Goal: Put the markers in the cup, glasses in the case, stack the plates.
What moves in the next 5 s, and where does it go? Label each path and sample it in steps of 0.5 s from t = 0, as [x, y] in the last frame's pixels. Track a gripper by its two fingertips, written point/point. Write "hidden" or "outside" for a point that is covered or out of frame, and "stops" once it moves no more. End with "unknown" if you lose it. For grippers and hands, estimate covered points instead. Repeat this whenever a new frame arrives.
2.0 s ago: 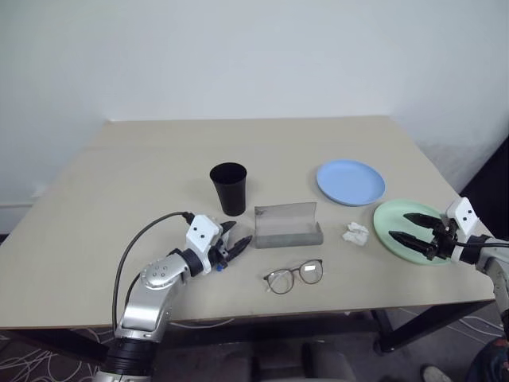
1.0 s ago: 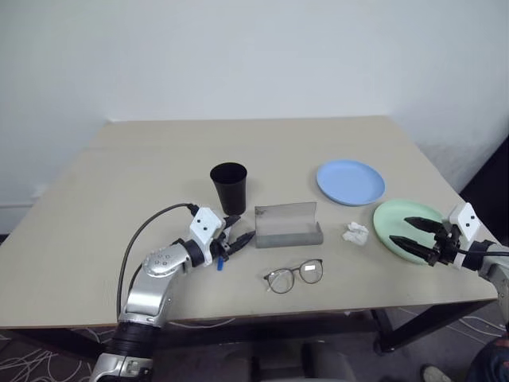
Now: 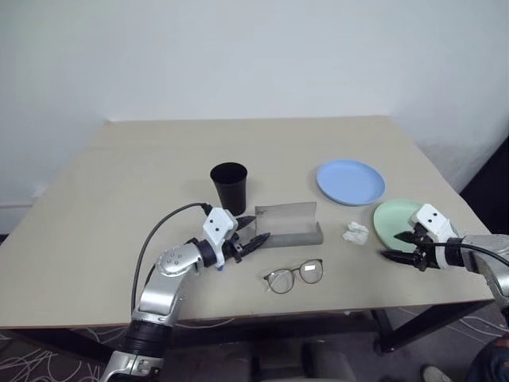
green plate: [414, 232] [414, 232] [413, 227] [427, 209] [406, 162] [363, 174] [349, 179] stops
crumpled white tissue: [355, 233] [355, 233] [355, 233] [355, 233] [355, 233] [355, 233] [355, 233] [355, 233] [355, 233] [354, 222] [353, 198]
left gripper: [256, 216]/[270, 233] [262, 216]/[276, 233] [266, 216]/[280, 233] [266, 216]/[280, 232] [266, 214]/[280, 230] stops
right gripper: [394, 236]/[379, 252] [394, 240]/[380, 255] [394, 239]/[388, 244] [408, 209]/[406, 218] [387, 179]/[384, 185] [355, 190]/[351, 195] [344, 185]/[339, 196] [346, 192]/[341, 205] [352, 213]/[350, 226] [355, 212]/[353, 223] [355, 191]/[353, 196]

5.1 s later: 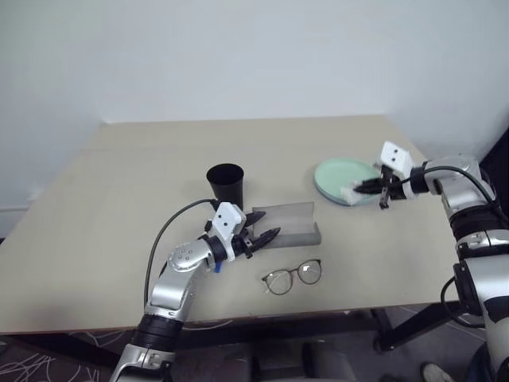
crumpled white tissue: [353, 193] [357, 183] [357, 189] stops
eyeglasses: [294, 276] [294, 276] [294, 276] [294, 276] [294, 276] [294, 276] [294, 276] [295, 276] [296, 277] [296, 277] [300, 263]
left gripper: [266, 212]/[281, 228] [266, 212]/[281, 228] [263, 213]/[277, 228] [265, 216]/[278, 232] [277, 232]/[285, 252] [288, 248]/[291, 268] [294, 257]/[295, 278] [295, 262]/[296, 279] [297, 266]/[297, 277] [299, 270]/[298, 276] [303, 258]/[302, 262]
right gripper: [355, 186]/[353, 190] [360, 178]/[356, 182] [356, 177]/[344, 194] [344, 184]/[339, 211] [345, 207]/[343, 236] [342, 211]/[338, 240] [341, 213]/[337, 242] [343, 214]/[338, 242] stops

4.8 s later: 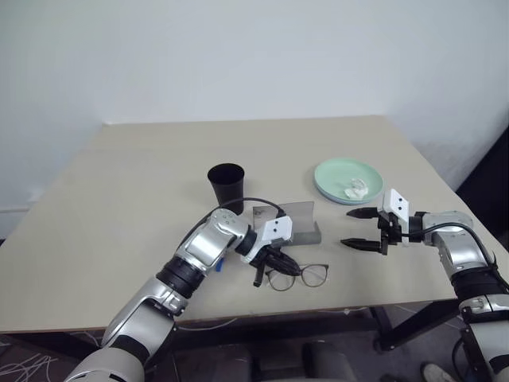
eyeglasses: [297, 276] [303, 243] [296, 211] [293, 221] [290, 230] [288, 234] [289, 238] stops
grey glasses case: [288, 225] [288, 225] [288, 225] [288, 225] [287, 227] [288, 230] [288, 231] [288, 232] [288, 232] [288, 233] [289, 240]
left gripper: [301, 270]/[299, 275] [307, 240]/[305, 244] [301, 208]/[299, 213] [297, 219]/[295, 224] [292, 230]/[290, 234] [290, 232]/[287, 236] [294, 225]/[293, 240] [299, 199]/[301, 214] [296, 187]/[296, 199] [292, 195]/[292, 205] [289, 217]/[287, 223]

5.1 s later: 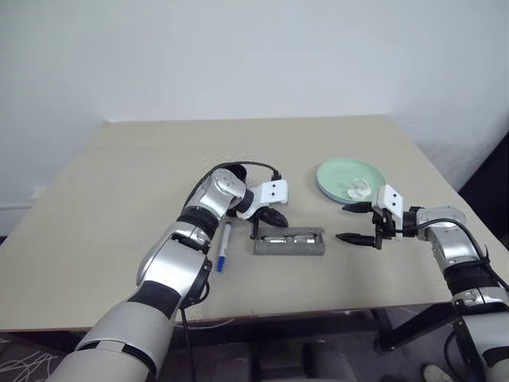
blue-capped marker: [224, 247] [224, 247] [224, 247] [224, 247] [224, 247] [224, 247] [224, 247] [231, 239] [254, 207] [238, 137] [234, 155]
left gripper: [288, 222]/[286, 227] [275, 217]/[273, 221] [262, 212]/[259, 216] [236, 211]/[240, 215] [220, 224]/[230, 227] [218, 234]/[227, 236] [221, 237]/[227, 238] [234, 226]/[240, 228] [265, 192]/[269, 197] [242, 122]/[247, 124] [228, 120]/[246, 126]
right gripper: [341, 208]/[335, 236] [341, 207]/[335, 234] [341, 205]/[335, 232] [340, 203]/[334, 230] [336, 201]/[332, 228] [338, 203]/[332, 230] [339, 203]/[332, 230] [339, 202]/[332, 229] [340, 201]/[334, 228] stops

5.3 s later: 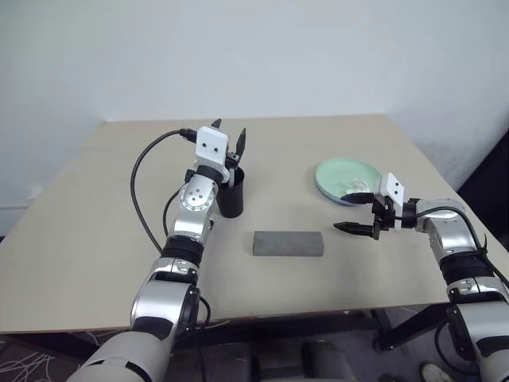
blue-capped marker: [232, 166] [229, 187] stops
black-capped marker: [204, 238] [204, 238] [204, 238] [204, 238] [204, 238] [204, 237] [226, 228] [251, 155] [227, 135] [227, 178] hidden
left gripper: [220, 119]/[245, 127] [202, 126]/[226, 136] [178, 141]/[201, 151] [193, 207]/[210, 217] [199, 226]/[215, 235] [206, 229]/[216, 235] [232, 220]/[236, 224] [258, 145]/[263, 149] [230, 123]/[235, 126] [220, 126]/[243, 136] [227, 165]/[245, 177]

